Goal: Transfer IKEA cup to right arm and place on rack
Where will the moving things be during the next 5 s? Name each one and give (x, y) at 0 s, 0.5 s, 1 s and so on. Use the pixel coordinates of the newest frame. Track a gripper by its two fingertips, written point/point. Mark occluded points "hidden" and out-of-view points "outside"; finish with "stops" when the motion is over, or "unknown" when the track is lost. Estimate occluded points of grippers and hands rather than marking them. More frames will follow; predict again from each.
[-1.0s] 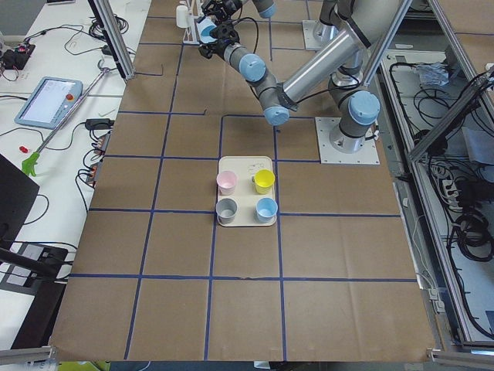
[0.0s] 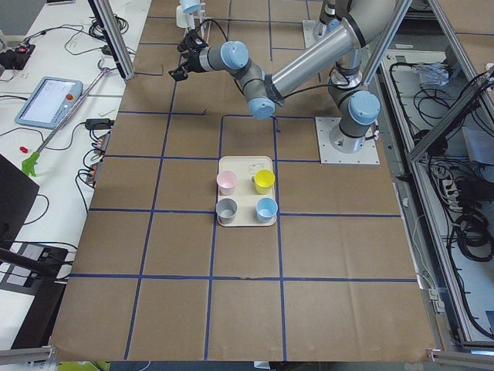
robot's left gripper: (171, 74)/(183, 57) (171, 72)/(178, 56) (203, 66)/(208, 50) (229, 68)/(232, 52) (229, 71)/(232, 55) stops

